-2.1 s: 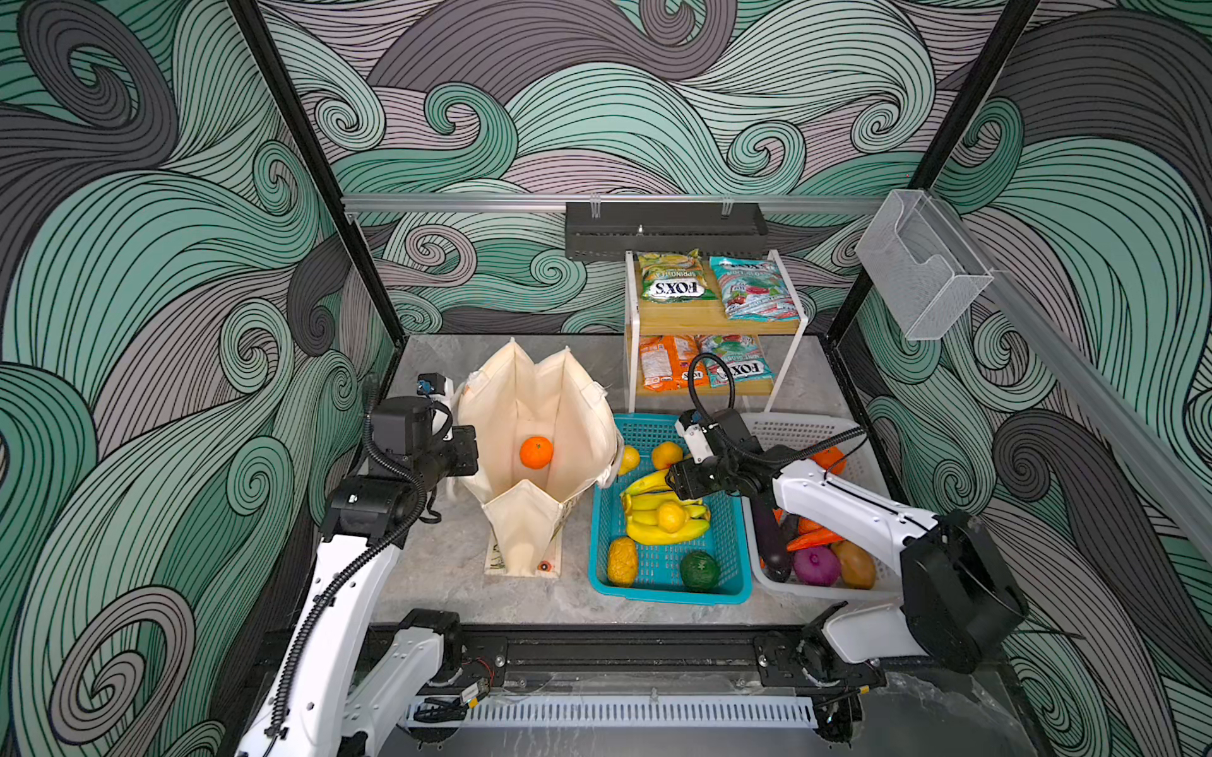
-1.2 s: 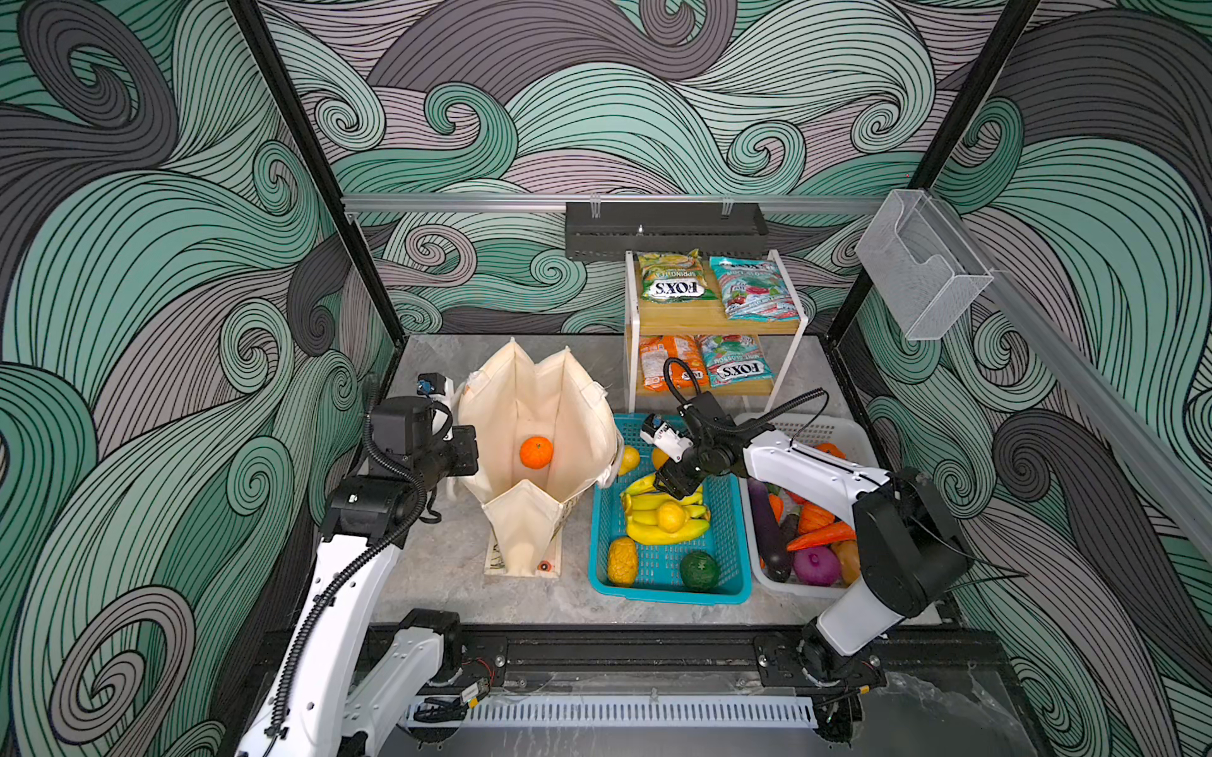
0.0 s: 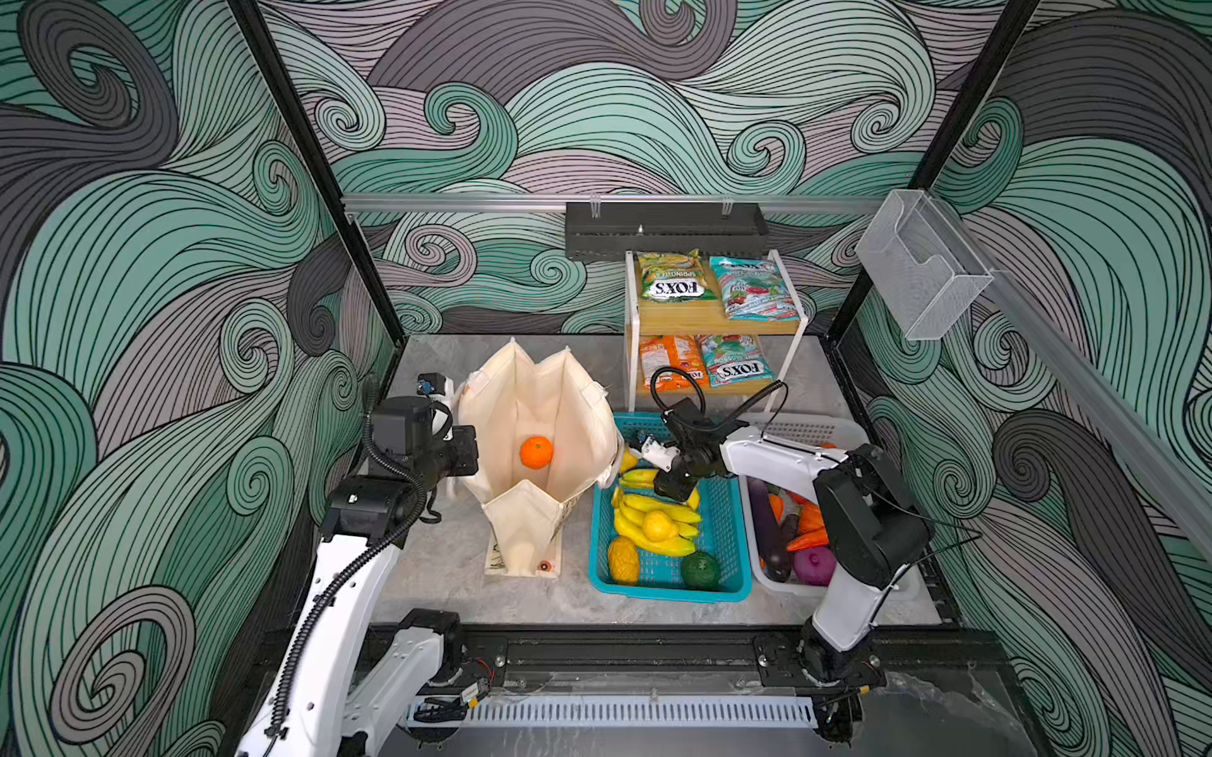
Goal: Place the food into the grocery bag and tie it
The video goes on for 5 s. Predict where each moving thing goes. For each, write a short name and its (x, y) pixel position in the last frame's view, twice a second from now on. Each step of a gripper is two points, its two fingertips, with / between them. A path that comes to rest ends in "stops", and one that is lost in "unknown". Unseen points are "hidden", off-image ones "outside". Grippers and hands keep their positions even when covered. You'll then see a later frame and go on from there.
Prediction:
small banana bunch: (657, 483) (661, 483) (660, 480) (660, 471) (661, 458) (662, 458) (665, 457) (667, 457) (665, 457) (655, 458) (639, 440)
yellow lemon: (657, 524) (636, 517) (635, 520) (629, 522) stops
robot's right gripper: (657, 493)/(666, 478) (660, 478)/(668, 464) (662, 494)/(671, 478) (664, 488)/(671, 477) (666, 464)/(674, 452) (667, 467)/(675, 456) (680, 460)/(689, 449) (670, 452)/(680, 440) (661, 457)/(669, 445) (645, 455)/(651, 442) (628, 437)/(634, 420)

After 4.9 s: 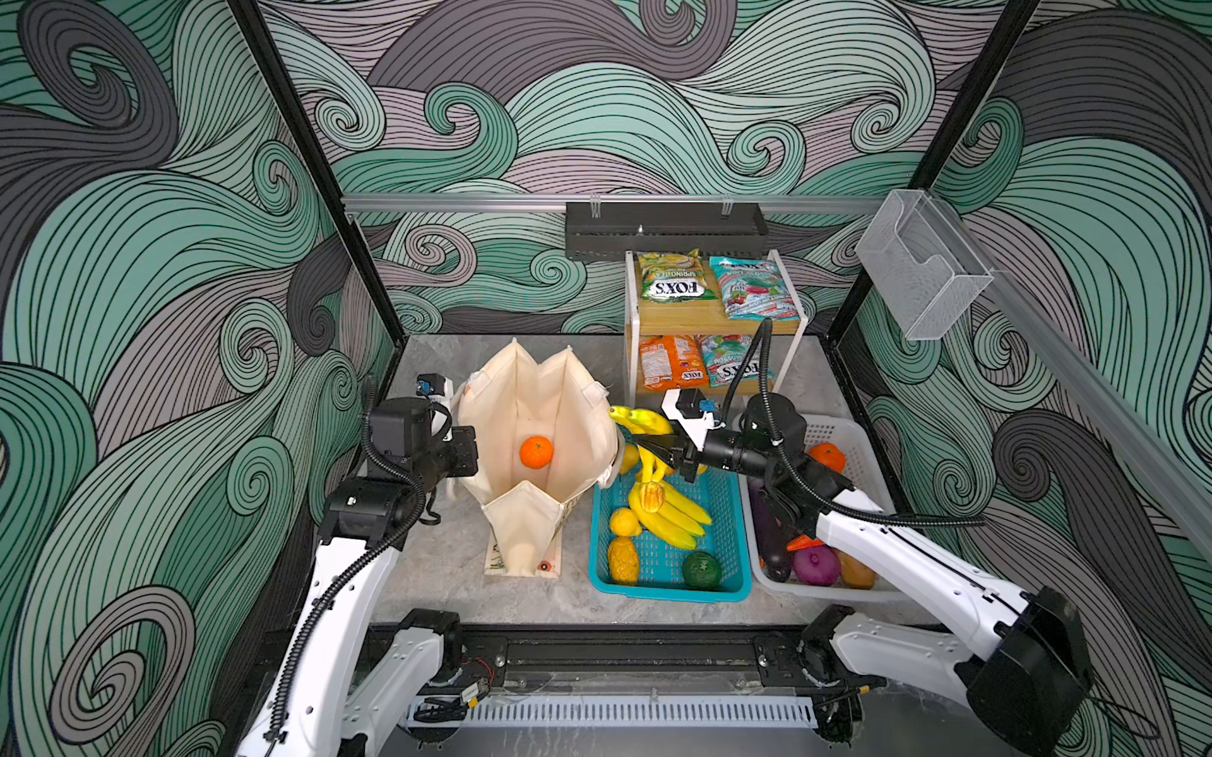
small banana bunch: (646, 445) (612, 420) (551, 414) (536, 454) (532, 467) (529, 474) (519, 484) (519, 482) (523, 480) stops
robot's right gripper: (632, 437)/(637, 422) (598, 411)/(603, 393) (540, 407)/(545, 391) (533, 457)/(537, 443) (537, 477)/(543, 464) (543, 485)/(550, 473) (537, 495)/(547, 480) (538, 501)/(550, 482) (528, 506)/(555, 467) (532, 464)/(568, 425) (592, 430)/(638, 403)

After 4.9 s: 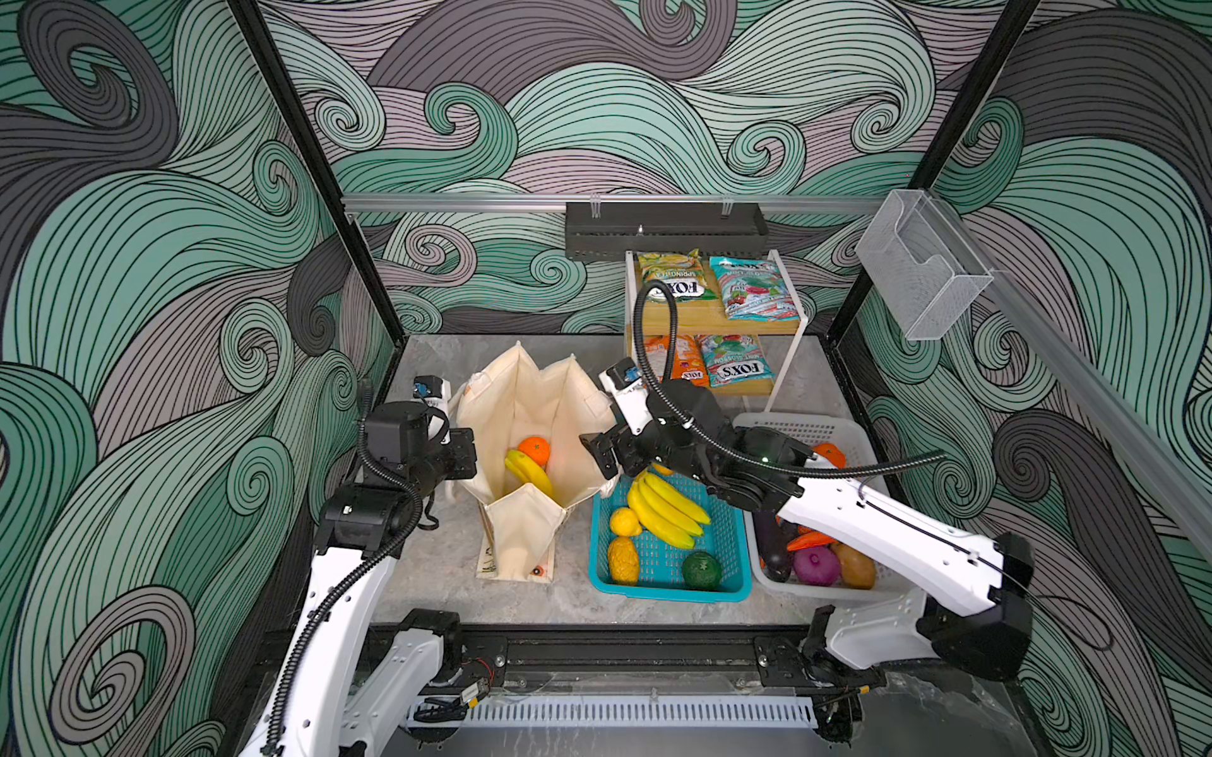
cream grocery bag: (530, 456) (521, 437) (513, 419) (515, 417) (523, 443) (525, 455) stops
orange: (534, 452) (530, 431) (525, 410) (537, 406) (531, 444) (531, 456) stops
robot's left gripper: (464, 434)/(466, 434) (464, 434)/(466, 434) (440, 409)/(442, 409) (422, 413)/(424, 412) (453, 430)/(455, 430) (469, 431)/(471, 431) stops
robot's right gripper: (582, 438)/(627, 405) (591, 452)/(612, 446) (595, 420)/(596, 419) (606, 404)/(607, 404) (590, 425)/(591, 424) (570, 435)/(599, 423) (642, 336)/(689, 326) (696, 283)/(738, 292) (698, 270)/(724, 275) (698, 284)/(720, 287) (691, 290)/(712, 296)

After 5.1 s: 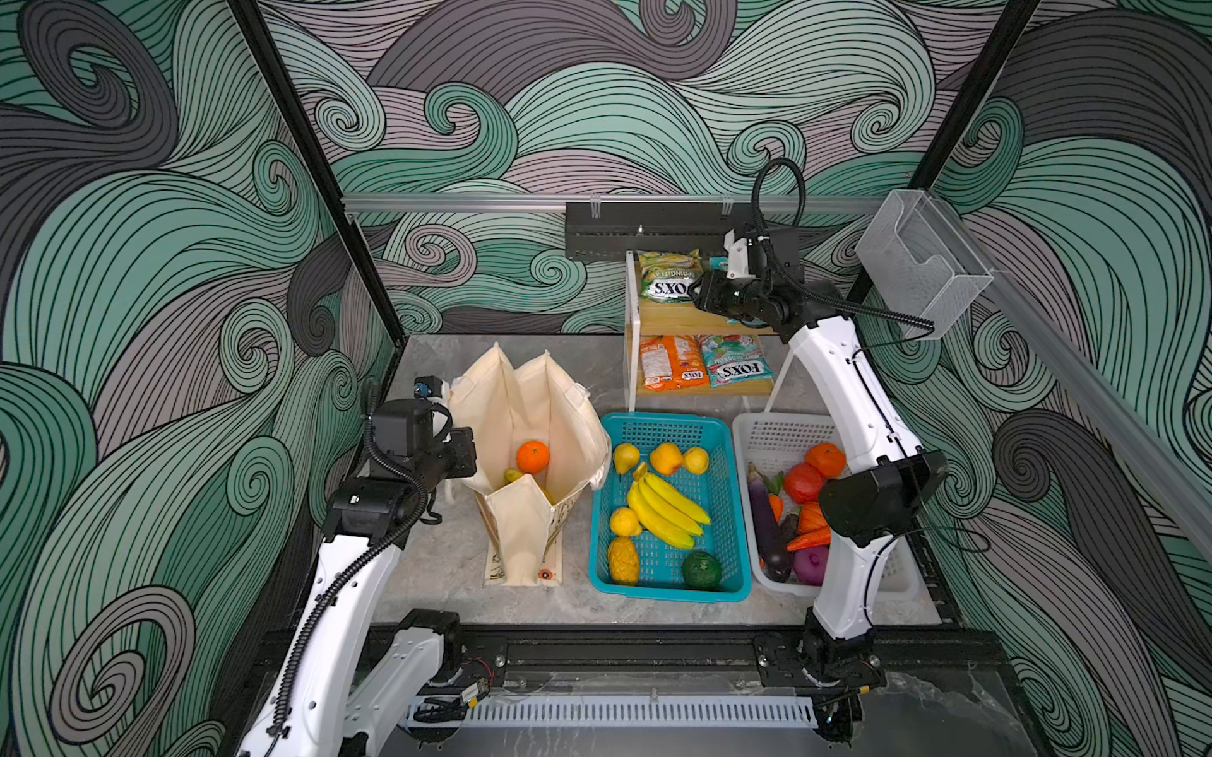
green Fox's candy bag: (676, 276) (671, 276) (675, 269) (661, 294) (642, 329) (578, 375) (534, 411) (520, 424) (519, 432) (524, 447) (531, 458)
robot's right gripper: (691, 289)/(711, 295) (698, 289)/(699, 290) (699, 261)/(700, 262) (700, 244)/(701, 245) (694, 265)/(695, 265) (587, 349)/(588, 349) (537, 387)/(539, 387) (510, 399)/(511, 399) (522, 413)/(523, 413) (531, 427)/(551, 413) (537, 433)/(580, 405)

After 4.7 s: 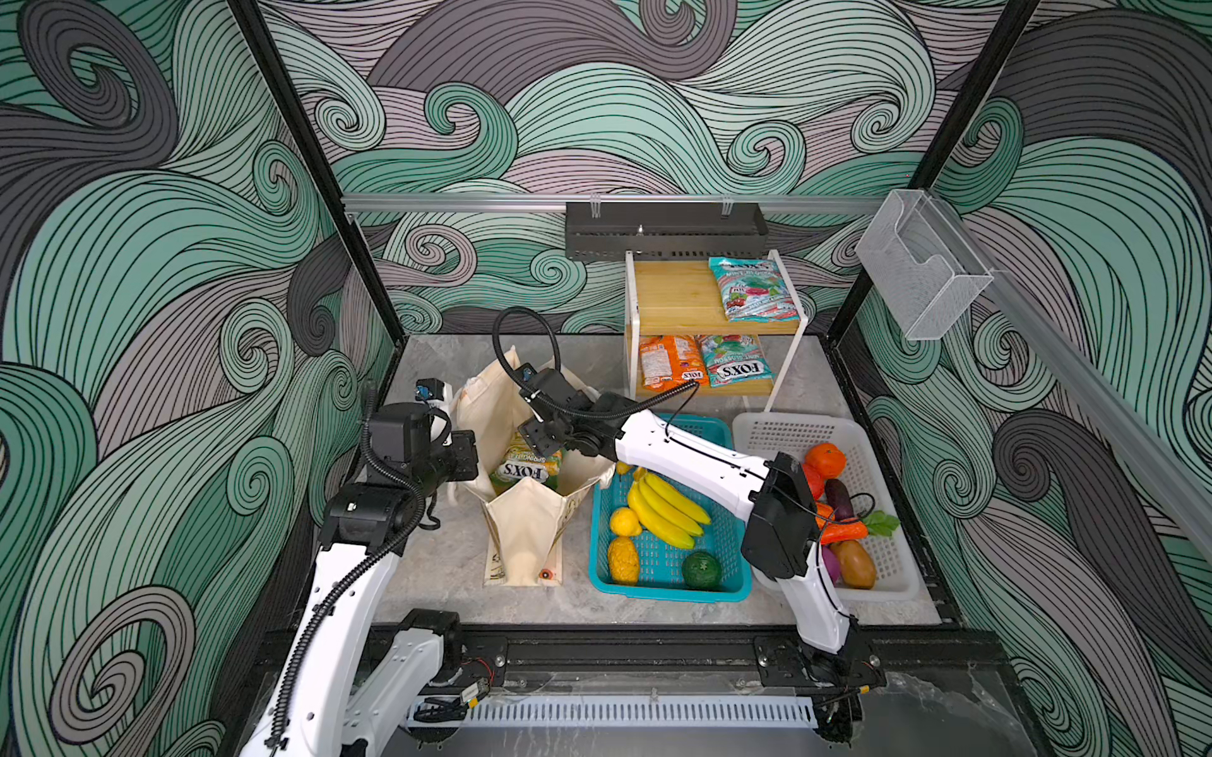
robot's right gripper: (530, 431)/(559, 410) (560, 420)/(607, 396) (674, 381)/(722, 380) (752, 372)/(791, 388) (777, 337)/(800, 352) (747, 314)/(763, 327) (744, 314)/(757, 326) (746, 316)/(754, 324) (731, 321)/(731, 321) (712, 303)/(736, 313) (725, 294)/(765, 300)

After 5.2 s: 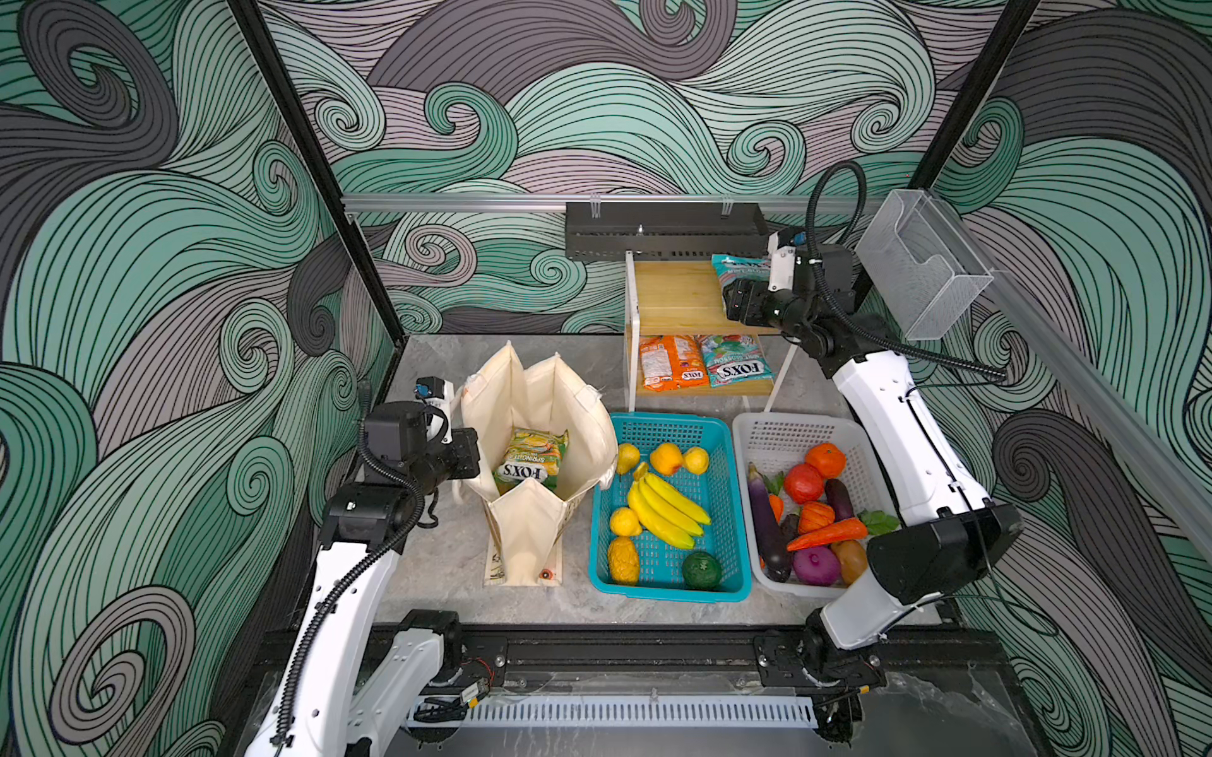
teal and red candy bag: (750, 284) (743, 283) (733, 283) (722, 286) (725, 284) (725, 285) (723, 297) (707, 336) (640, 384) (572, 433) (532, 464)
robot's right gripper: (727, 291)/(768, 294) (728, 288)/(767, 289) (698, 289)/(735, 289) (732, 289)/(773, 303) (731, 312)/(754, 324) (739, 318)/(742, 320) (730, 314)/(732, 314) (720, 300)/(721, 300) (601, 360)/(602, 359) (534, 408)/(535, 408) (518, 441)/(519, 441)

